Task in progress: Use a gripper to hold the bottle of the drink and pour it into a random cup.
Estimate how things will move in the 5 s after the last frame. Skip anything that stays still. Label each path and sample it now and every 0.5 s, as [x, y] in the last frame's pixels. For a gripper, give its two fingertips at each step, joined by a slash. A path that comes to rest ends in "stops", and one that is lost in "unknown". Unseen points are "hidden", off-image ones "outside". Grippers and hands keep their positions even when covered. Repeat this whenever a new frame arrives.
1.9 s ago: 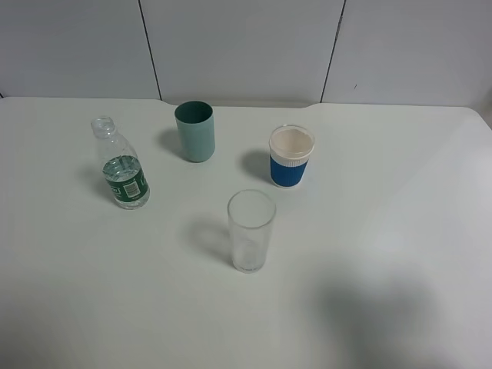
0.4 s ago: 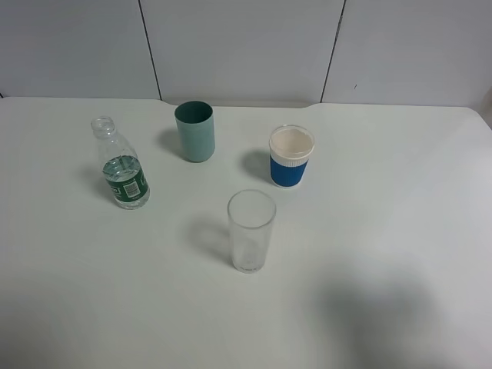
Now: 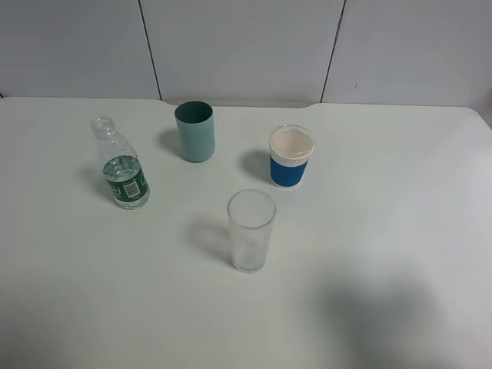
black robot gripper: outside outside outside outside outside outside outside [38, 232]/[5, 193] [69, 233]/[31, 190] [100, 234]/[57, 187] [121, 207]/[73, 169]

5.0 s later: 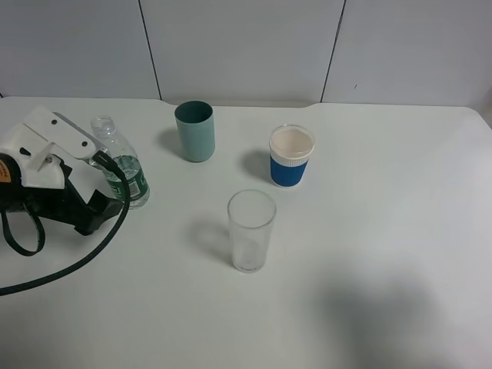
clear plastic bottle with green label: [121, 165] [122, 165] [125, 164] [126, 164] [126, 164] [126, 162] [126, 161] [123, 154] [100, 127] [84, 103] [105, 85]
black robot gripper: [123, 204]/[75, 168] [141, 194]/[94, 164] [159, 184]/[109, 160] [153, 187]/[106, 164] [160, 180]/[111, 163] [160, 176]/[112, 162] [158, 172]/[112, 160] [153, 164]/[108, 154] [136, 141]/[86, 132] [119, 123]/[68, 110] [142, 111]/[87, 94]

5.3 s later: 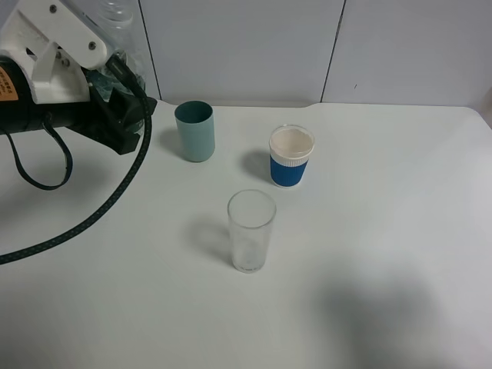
clear plastic bottle with green label: [118, 75] [123, 83] [120, 97] [123, 88] [129, 90] [146, 112] [161, 134] [167, 145] [171, 150] [174, 156] [173, 156]
black robot gripper: [155, 104]/[98, 85] [163, 115]/[103, 93] [153, 125]/[98, 101] [157, 113]/[99, 88] [155, 116]/[100, 83] [151, 140]/[123, 91] [152, 159]/[149, 111] [155, 166]/[158, 123] [158, 169]/[162, 125] stops

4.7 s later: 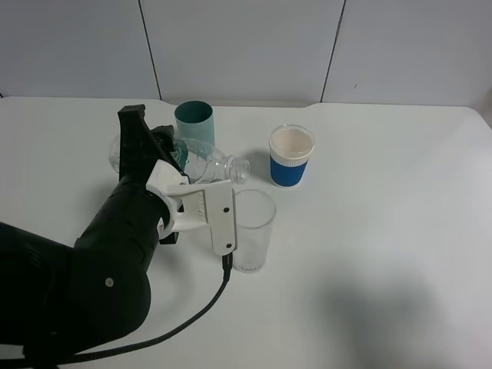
clear plastic bottle with green label: [176, 158] [171, 154] [166, 149] stops
black robot gripper: [162, 173]/[167, 128] [158, 168]/[164, 123] [154, 163]/[161, 117] [153, 161]/[160, 115] [152, 161]/[161, 115] stops

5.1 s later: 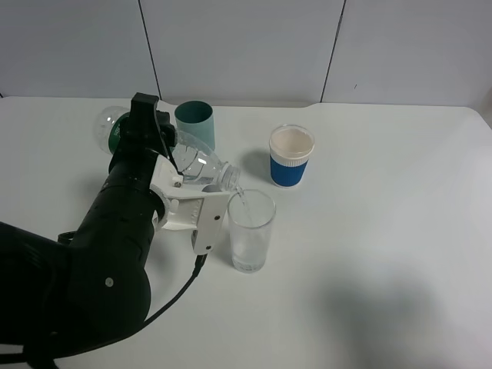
clear plastic bottle with green label: [165, 148] [164, 148] [163, 148] [162, 147] [161, 147] [160, 147] [160, 147] [160, 148] [161, 148] [167, 152] [159, 126]
black robot gripper: [151, 161]/[165, 115] [150, 161]/[167, 116] [149, 161]/[168, 117] [148, 161]/[169, 117] [147, 160]/[170, 118] [146, 160]/[171, 118] [145, 160]/[172, 120] [145, 160]/[172, 120] [147, 161]/[173, 121] [153, 165]/[180, 125] [154, 147]/[142, 89]

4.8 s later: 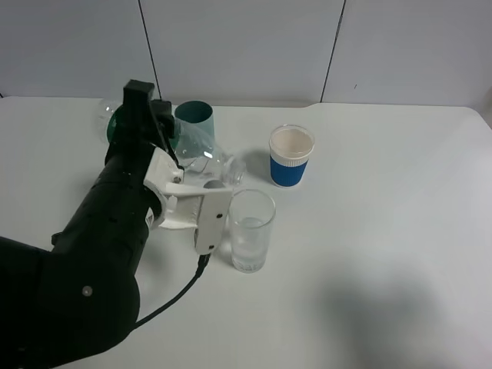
clear plastic bottle with green label: [168, 141] [140, 94] [141, 81] [115, 65] [90, 69] [66, 89] [71, 127] [105, 142] [125, 171] [128, 175] [128, 175]
black robot gripper: [152, 155]/[165, 104] [157, 132]/[93, 57] [178, 118]/[112, 87] [155, 89]/[90, 72] [132, 88]/[69, 77] [109, 109]/[49, 97] [110, 142]/[55, 131] [141, 156]/[90, 144] [157, 186]/[112, 169] [158, 191]/[114, 175] [158, 191]/[114, 175]

